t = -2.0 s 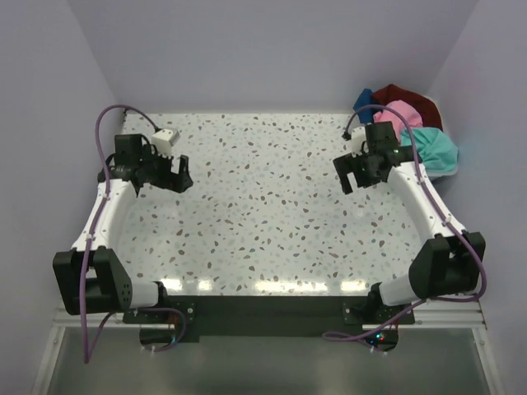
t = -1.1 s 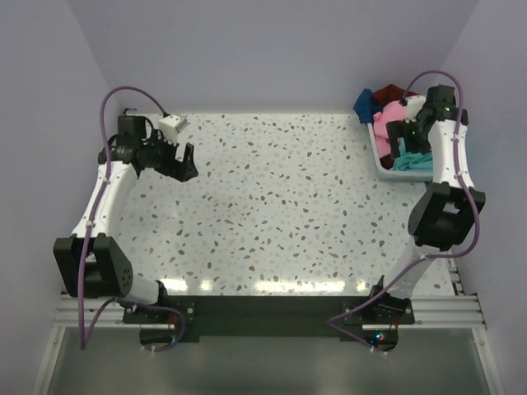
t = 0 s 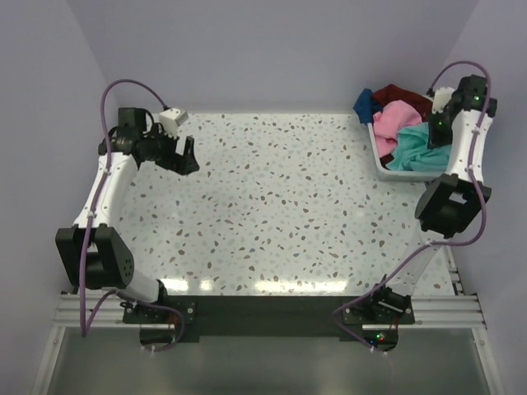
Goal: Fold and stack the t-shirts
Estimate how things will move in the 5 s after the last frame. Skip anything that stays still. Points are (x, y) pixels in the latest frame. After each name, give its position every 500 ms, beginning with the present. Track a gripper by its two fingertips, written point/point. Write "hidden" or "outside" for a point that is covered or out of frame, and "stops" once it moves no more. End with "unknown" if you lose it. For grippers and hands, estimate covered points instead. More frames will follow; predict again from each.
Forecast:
teal t-shirt: (422, 149) (330, 138) (273, 196) (249, 221) (249, 222) (239, 215) (236, 211) (235, 208) stops
robot's left gripper: (177, 158)/(199, 167) (178, 150)/(199, 158) (169, 151)/(191, 162) (176, 199)/(190, 209) (183, 215)/(195, 223) (179, 207)/(179, 207) (164, 181)/(164, 181) (166, 161)/(175, 168) (169, 171)/(181, 178) (170, 172)/(182, 179) (159, 166)/(174, 174)
robot's right gripper: (430, 147)/(431, 147) (334, 112)/(335, 111) (323, 145)/(344, 135) (289, 201)/(299, 188) (279, 221)/(286, 206) (298, 204)/(298, 203) (338, 183)/(339, 183) (328, 175)/(342, 172) (296, 215)/(302, 208) (295, 225)/(301, 215) (296, 222)/(297, 222)

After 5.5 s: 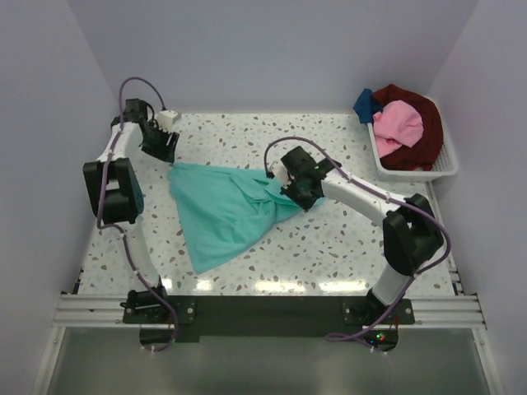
teal t-shirt: (233, 207) (233, 206) (233, 205) (238, 192) (242, 193) (248, 191) (251, 189) (258, 189) (256, 160) (249, 111) (256, 159)
robot's left gripper: (162, 155)/(174, 161) (177, 159)/(189, 166) (182, 164)/(185, 166) (182, 150)/(182, 150) (181, 158)/(181, 158) (177, 181)/(177, 181) (168, 156)/(168, 156) (157, 168)/(157, 168) (159, 123)/(159, 123) (133, 42)/(133, 42) (177, 186)/(178, 186)
robot's right gripper: (304, 206)/(304, 206) (314, 189)/(314, 189) (317, 185)/(317, 185) (330, 148)/(330, 148) (348, 154)/(348, 153) (353, 158)/(354, 158) (361, 129)/(362, 128) (391, 132)/(391, 131) (370, 92)/(371, 92) (392, 29)/(393, 28) (359, 173)/(360, 172)

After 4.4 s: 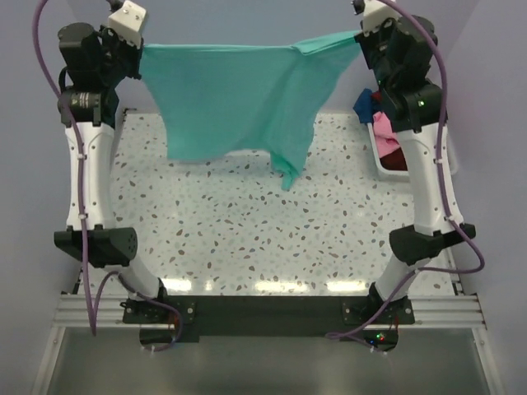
teal t-shirt: (247, 99) (254, 147) (259, 178) (259, 184) (258, 189) (258, 194) (259, 199) (260, 209) stops
robot's left gripper: (140, 45)/(140, 45) (168, 149)/(168, 149) (181, 223)/(187, 242) (180, 204)/(190, 215) (177, 213)/(181, 217) (167, 213)/(173, 218) (175, 204)/(182, 209) (173, 215)/(180, 221) (178, 158)/(190, 168) (184, 131)/(197, 137) (181, 131)/(194, 137)
robot's right gripper: (379, 31)/(380, 31) (372, 140)/(373, 140) (338, 244)/(346, 216) (327, 218)/(333, 209) (328, 237)/(333, 229) (309, 237)/(312, 230) (325, 224)/(328, 220) (329, 262)/(330, 257) (322, 171)/(330, 164) (315, 141)/(325, 138) (317, 141)/(326, 139)

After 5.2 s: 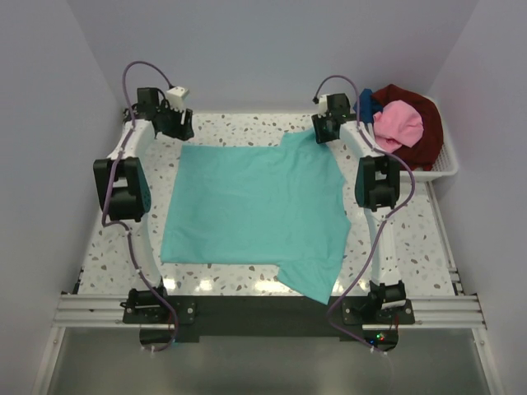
teal t-shirt: (260, 210) (260, 210) (260, 210) (260, 209) (260, 208) (260, 206) (260, 211) (260, 219) stops
robot's left gripper: (179, 129)/(194, 135) (180, 136)/(192, 142) (187, 144)/(193, 148) (191, 146)/(191, 146) (189, 136)/(189, 136) (182, 144)/(182, 144) (181, 156)/(181, 156) (179, 166)/(179, 166) (180, 172)/(180, 172) (177, 168)/(177, 168) (178, 180)/(178, 180)
robot's right gripper: (317, 140)/(324, 139) (316, 140)/(316, 140) (316, 140)/(316, 140) (316, 140)/(316, 139) (318, 127)/(318, 127) (323, 130)/(323, 130) (326, 141)/(326, 141) (327, 163)/(327, 163) (328, 166)/(328, 166) (330, 169)/(330, 169) (330, 187)/(330, 187)

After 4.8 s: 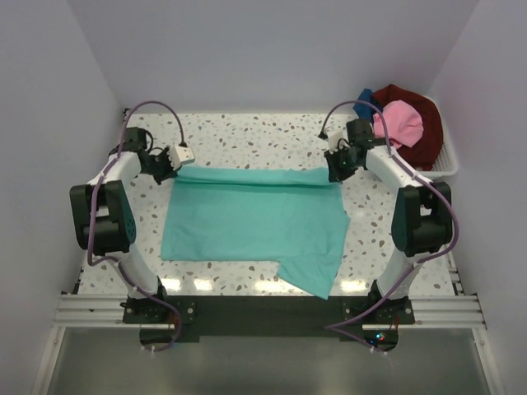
robot's left gripper: (177, 175)/(177, 175) (179, 185)/(179, 185) (179, 187)/(179, 187) (178, 188)/(179, 191) (226, 158)/(230, 169) (278, 167)/(283, 175) (294, 175)/(299, 182) (296, 182)/(296, 182) (295, 191)/(295, 191) (292, 203)/(292, 204) (282, 208)/(283, 212)
robot's right gripper: (330, 180)/(331, 180) (329, 192)/(329, 192) (330, 185)/(330, 185) (330, 192)/(332, 191) (328, 183)/(334, 180) (324, 184)/(331, 182) (325, 183)/(328, 182) (327, 185)/(327, 185) (329, 195)/(329, 195) (328, 210)/(332, 207) (323, 195)/(330, 192)

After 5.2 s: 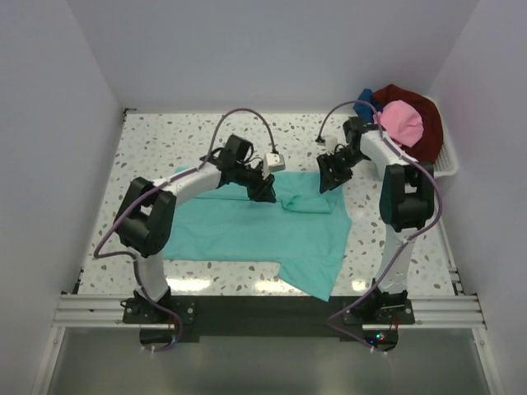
teal t-shirt: (261, 223) (261, 223) (261, 223) (261, 223) (261, 223) (261, 223) (261, 223) (260, 219) (254, 193) stops
robot's left gripper: (275, 196)/(276, 201) (248, 179)/(251, 183) (243, 178)/(246, 182) (240, 180)/(244, 183) (231, 177)/(234, 180) (221, 175)/(225, 178) (211, 175)/(216, 178) (192, 183)/(198, 185) (185, 161)/(192, 163) (176, 150)/(185, 158) (176, 181)/(183, 191)
robot's right gripper: (321, 192)/(329, 189) (323, 201)/(326, 200) (326, 209)/(326, 209) (320, 228)/(323, 223) (315, 199)/(316, 198) (302, 218)/(303, 216) (312, 197)/(315, 194) (324, 200)/(329, 195) (311, 166)/(321, 158) (320, 175)/(331, 159) (320, 242)/(322, 228)

